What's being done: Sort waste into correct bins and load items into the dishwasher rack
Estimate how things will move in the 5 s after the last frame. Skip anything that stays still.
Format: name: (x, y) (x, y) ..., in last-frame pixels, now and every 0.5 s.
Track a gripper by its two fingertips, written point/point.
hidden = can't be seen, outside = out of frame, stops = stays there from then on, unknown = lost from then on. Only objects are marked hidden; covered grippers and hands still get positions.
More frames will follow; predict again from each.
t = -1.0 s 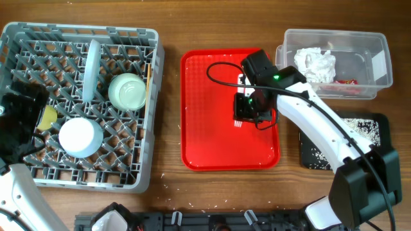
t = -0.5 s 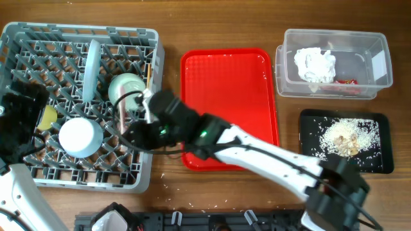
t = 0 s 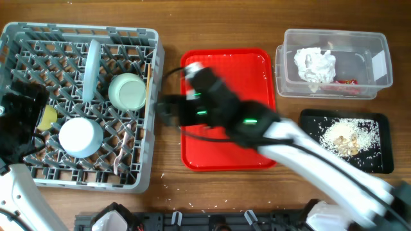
robot's left gripper: (31, 123)/(43, 87) (31, 123)/(42, 87) (31, 123)/(42, 87) (31, 123)/(42, 87) (31, 123)/(42, 87) (31, 123)/(42, 87) (33, 126)/(44, 89) (113, 119)/(142, 112) (114, 123)/(144, 122) (110, 122)/(142, 121) (110, 122)/(142, 121)
robot's right gripper: (153, 109)/(183, 107) (235, 125)/(272, 123) (245, 119)/(273, 112) (278, 121)/(307, 118) (303, 115)/(333, 118) (297, 117)/(332, 116) stops

